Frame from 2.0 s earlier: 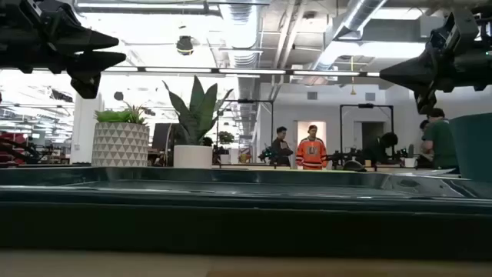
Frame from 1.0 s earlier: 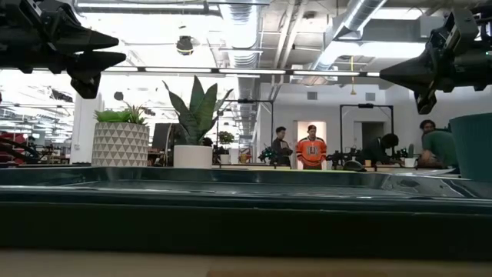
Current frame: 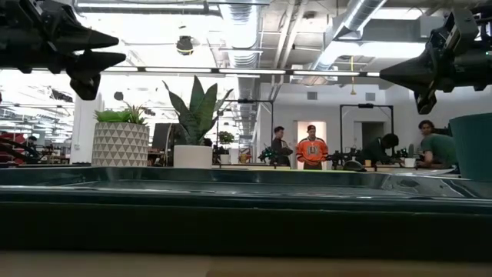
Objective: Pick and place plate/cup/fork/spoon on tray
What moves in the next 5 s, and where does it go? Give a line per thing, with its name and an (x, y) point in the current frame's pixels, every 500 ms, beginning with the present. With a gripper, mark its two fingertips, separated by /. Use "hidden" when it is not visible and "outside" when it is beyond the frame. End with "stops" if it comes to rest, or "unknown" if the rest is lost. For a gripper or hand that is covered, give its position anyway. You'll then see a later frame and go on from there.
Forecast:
robot's left gripper: (123, 57)/(117, 44) (125, 61)/(121, 45) (129, 72)/(129, 58) (127, 78)/(129, 65) (126, 80)/(128, 67) (126, 80)/(128, 67) stops
robot's right gripper: (378, 75)/(378, 78) (378, 70)/(377, 73) (378, 69)/(378, 72) (378, 78)/(377, 83) outside/(383, 22) (408, 6)/(419, 17) (439, 36)/(451, 45) (472, 67)/(481, 75) (490, 101)/outside (472, 118)/(479, 117) (475, 130)/(475, 126)

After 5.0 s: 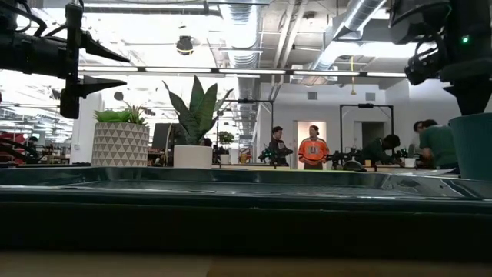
dark teal cup: (480, 147) (476, 148) (444, 130) (363, 94) (259, 78) (240, 105) (221, 132) (207, 145) stops
robot's right gripper: (475, 130)/(475, 126) (477, 134)/(476, 132) (449, 106)/(449, 106) (377, 67)/(377, 67) (271, 65)/(271, 65) (234, 100)/(234, 100) (229, 119)/(230, 120) (220, 116)/(225, 120) (215, 96)/(224, 105) outside (320, 30)/(320, 37)

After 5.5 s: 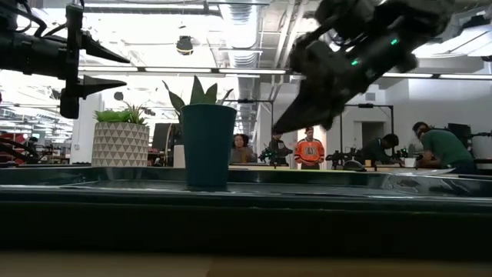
dark teal cup: (208, 145) (208, 145) (187, 145) (185, 145) (183, 145) (182, 145) stops
robot's right gripper: (268, 130)/(268, 130) (227, 168)/(227, 168) (210, 144)/(210, 144) (223, 157)/(224, 158) (214, 149)/(215, 150) (205, 136)/(206, 137) (214, 148)/(214, 149) (256, 118)/(258, 119) (338, 132)/(358, 137) (328, 178)/(354, 185) (335, 178)/(338, 179)

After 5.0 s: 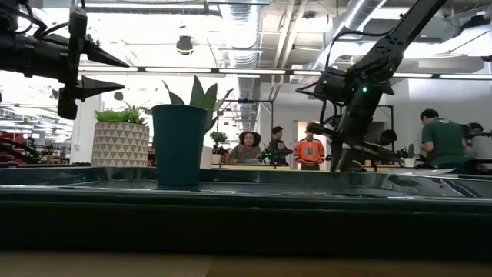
dark teal cup: (179, 145) (179, 145) (179, 145) (179, 145) (179, 145) (179, 145) (179, 145) (180, 145) (181, 145) (192, 145) (220, 144)
lime green plate: (304, 172) (308, 161) (314, 142) (357, 153) (346, 179) (350, 182) stops
robot's left gripper: (125, 85)/(128, 68) (125, 85)/(129, 68) (125, 85)/(128, 68) (123, 87)/(128, 70) (123, 87)/(127, 70) (123, 87)/(127, 70) (126, 84)/(129, 66) (125, 85)/(125, 84) (144, 117)/(144, 117) (173, 135)/(173, 135) (208, 141)/(208, 141)
robot's right gripper: (335, 178)/(338, 179) (333, 156)/(333, 156) (357, 119)/(357, 119) (395, 127)/(395, 127) (393, 175)/(393, 176) (403, 176)/(409, 179) (399, 159)/(410, 167) (398, 124)/(405, 124) (384, 69)/(391, 76) (382, 62)/(389, 69) (384, 65)/(391, 71)

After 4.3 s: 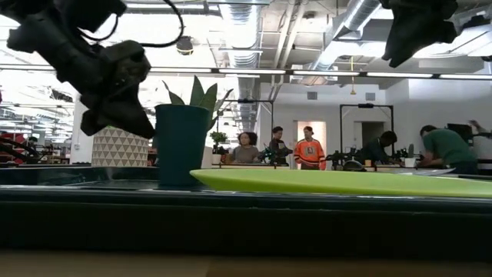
dark teal cup: (181, 145) (209, 144) (236, 144) (253, 144) stops
robot's left gripper: (157, 135)/(157, 135) (193, 138)/(193, 138) (223, 145)/(223, 145) (214, 128)/(214, 128) (189, 57)/(191, 53) (161, 75)/(169, 56) (162, 78)/(172, 61) (163, 80)/(173, 64) stops
robot's right gripper: (381, 59)/(389, 66) (383, 64)/(390, 71) (384, 65)/(391, 71) (386, 66)/(394, 72) (406, 56)/(414, 66) (464, 57)/(474, 72) outside outside outside outside outside

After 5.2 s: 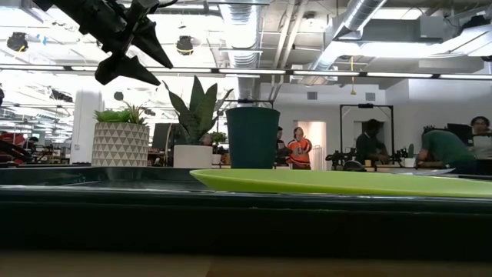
metal spoon with orange handle: hidden hidden (484, 89) (389, 83) (257, 93) (205, 114) (175, 137) (146, 160) (145, 157) (144, 159) (142, 167)
robot's left gripper: (161, 82)/(172, 68) (161, 82)/(172, 68) (160, 74)/(169, 57) (143, 47)/(148, 27) (121, 52)/(125, 34) (111, 63)/(115, 47) (110, 65)/(113, 51) (110, 65)/(113, 51) stops
robot's right gripper: outside outside (488, 89)/(488, 89) (360, 85)/(360, 85) (239, 95)/(240, 95) (130, 112)/(130, 113) (154, 137)/(155, 137) (164, 149)/(164, 149) (161, 147)/(162, 147) (162, 147)/(163, 147) (145, 168)/(145, 169)

